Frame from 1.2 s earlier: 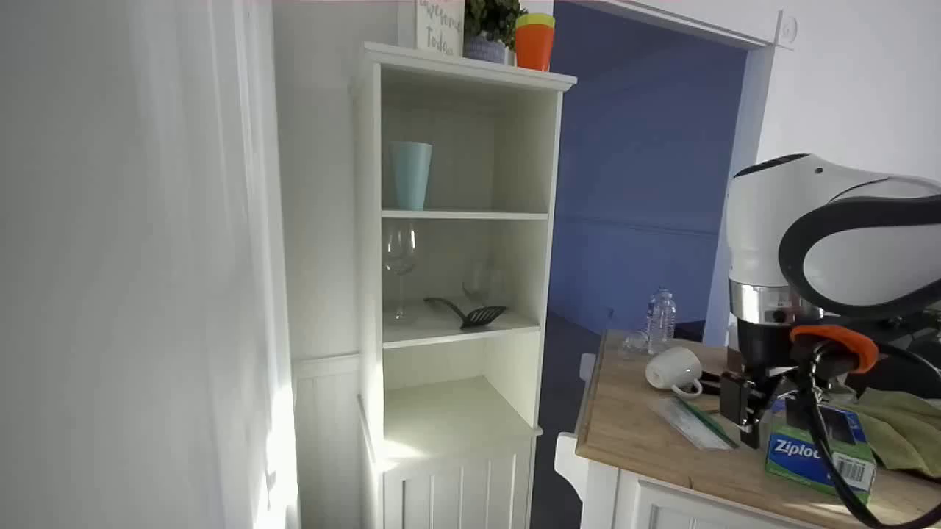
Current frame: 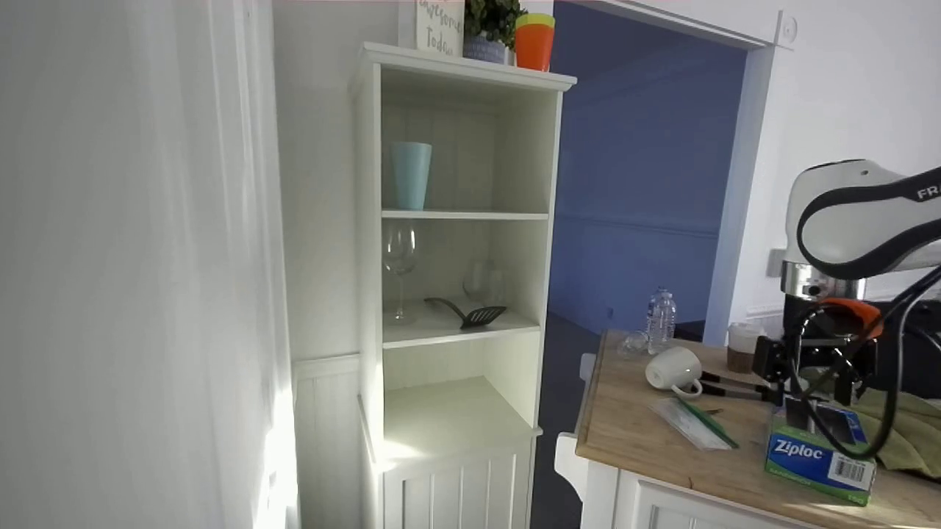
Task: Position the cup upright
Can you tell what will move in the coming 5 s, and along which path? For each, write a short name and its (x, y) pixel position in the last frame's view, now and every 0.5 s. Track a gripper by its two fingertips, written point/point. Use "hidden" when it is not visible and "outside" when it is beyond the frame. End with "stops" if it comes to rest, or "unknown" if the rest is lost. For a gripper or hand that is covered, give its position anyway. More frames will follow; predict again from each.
gripper: (838, 400)/(777, 402) (783, 352)/(739, 348) (729, 339)/(700, 331) (725, 339)/(696, 331) (718, 337)/(689, 326) (709, 344)/(684, 333) (700, 350)/(678, 340) (691, 353)/(670, 344) (683, 359)/(666, 348) (678, 362)/(668, 354) (674, 355)/(671, 353)

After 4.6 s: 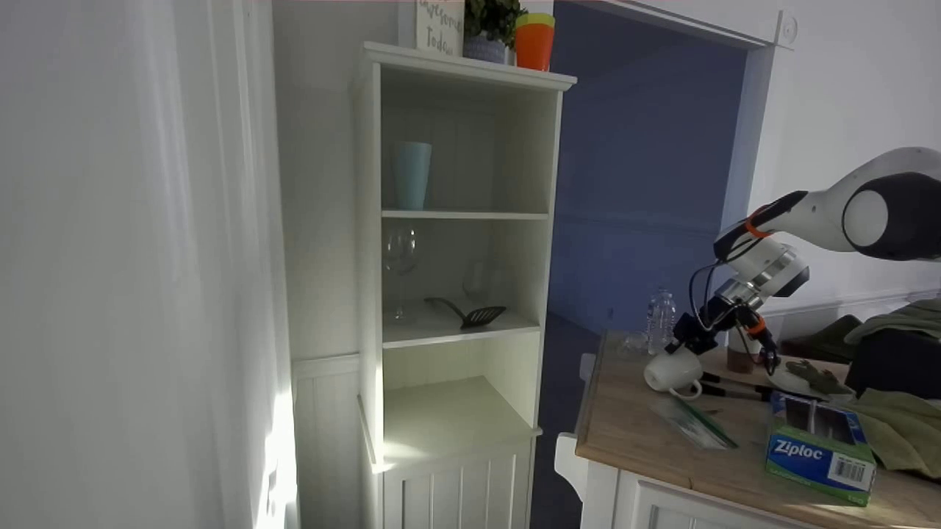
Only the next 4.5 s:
white mug: (672, 370) (675, 362) (679, 354) (677, 342) (681, 354) (684, 358) stops
gripper: (677, 361)/(669, 354) (673, 354)/(671, 352) (673, 345)/(671, 344) (671, 337)/(669, 337) (675, 351)/(674, 352) (679, 356)/(677, 357) (682, 358)/(679, 360) (690, 348)/(679, 355) (733, 319)/(704, 322) (771, 298)/(733, 294)

